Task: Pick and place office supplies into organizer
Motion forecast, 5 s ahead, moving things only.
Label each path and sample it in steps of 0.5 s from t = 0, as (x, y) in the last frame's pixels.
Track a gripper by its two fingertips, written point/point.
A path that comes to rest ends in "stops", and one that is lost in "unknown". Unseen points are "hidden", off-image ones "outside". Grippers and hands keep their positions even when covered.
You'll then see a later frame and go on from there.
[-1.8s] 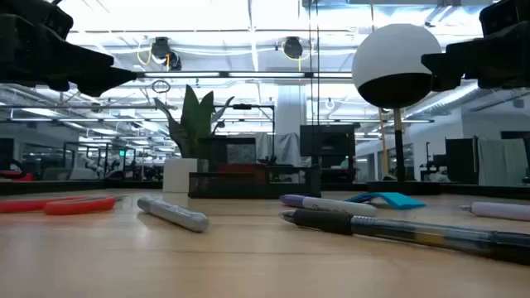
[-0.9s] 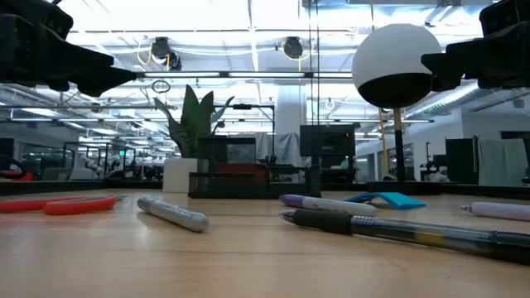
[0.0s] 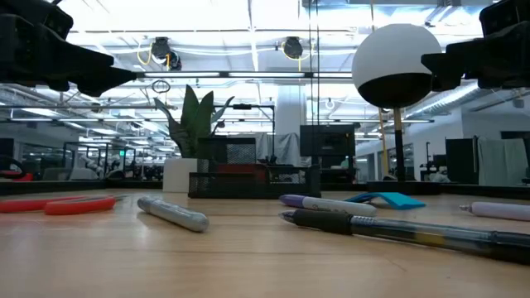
robot's right gripper: (447, 62)/(424, 70) (447, 62)/(424, 70) (447, 62)/(424, 70) (447, 62)/(424, 70) (447, 62)/(424, 70) (447, 62)/(424, 70) (447, 62)/(424, 70) (447, 62)/(424, 70) (447, 62)/(424, 70) (447, 65)/(424, 68) (446, 50)/(423, 62)

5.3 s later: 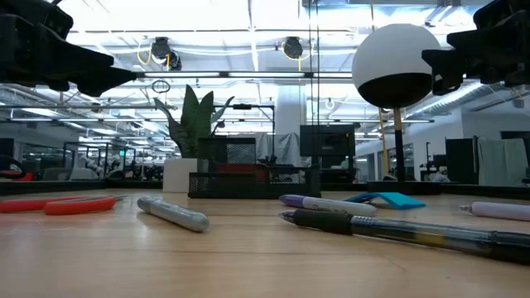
robot's right gripper: (446, 48)/(423, 62) (445, 33)/(423, 50) outside/(427, 15) outside/(431, 7) outside outside outside outside outside outside outside

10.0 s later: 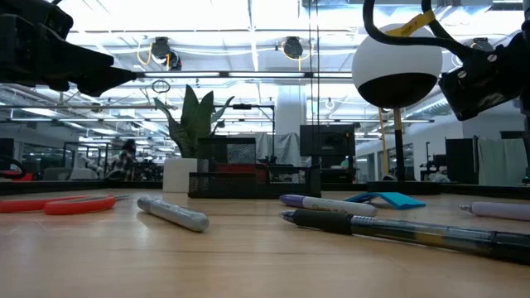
lavender pen: (520, 212) (520, 212) (519, 213) (518, 214) (512, 215) (489, 219) (470, 222) stops
robot's right gripper: outside outside outside outside outside (468, 138)/(468, 138) (457, 142)/(457, 142) (454, 132)/(454, 132) (417, 75)/(417, 75) (443, 107)/(443, 107) (506, 135)/(506, 135)

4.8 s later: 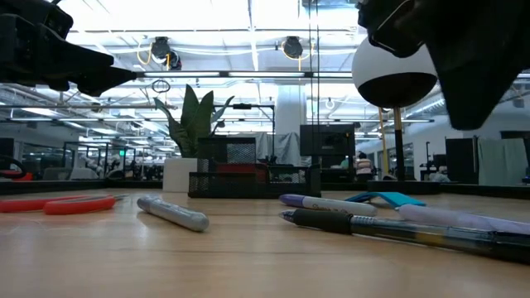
lavender pen: (470, 222) (470, 222) (470, 222) (470, 222) (470, 222) (470, 222) (471, 221) (471, 220) (473, 217) (478, 204) (418, 165)
robot's right gripper: (468, 119)/(468, 119) (501, 141)/(501, 141) (459, 131)/(459, 131) (435, 132)/(435, 132) (475, 190)/(508, 196) (444, 202)/(483, 206) (476, 241)/(509, 234) (470, 244)/(493, 237) (514, 244)/(517, 243) (487, 212)/(489, 212) (377, 104)/(378, 105)

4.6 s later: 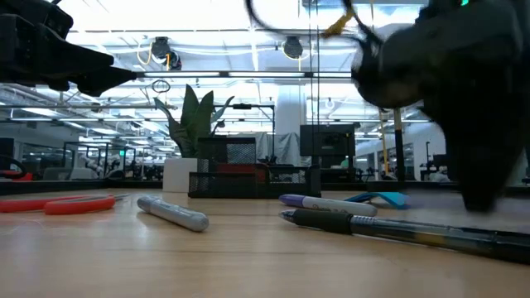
lavender pen: (479, 202) (403, 155) (326, 109) (280, 67) (277, 33) (271, 30) (248, 40) (228, 45) (226, 35) stops
robot's left gripper: (134, 74)/(111, 61) (134, 74)/(111, 61) (134, 74)/(111, 61) (134, 65)/(111, 47) (130, 30)/outside (131, 32)/(105, 2) (147, 27)/outside (179, 2)/outside outside (224, 9)/outside (247, 20)/outside
robot's right gripper: (475, 189)/(477, 189) (354, 95)/(355, 95) (292, 67)/(293, 68) (281, 39)/(282, 41) (275, 25)/(275, 26) (273, 28)/(273, 29) (244, 28)/(245, 30) (226, 35)/(227, 37) (225, 24)/(225, 26) stops

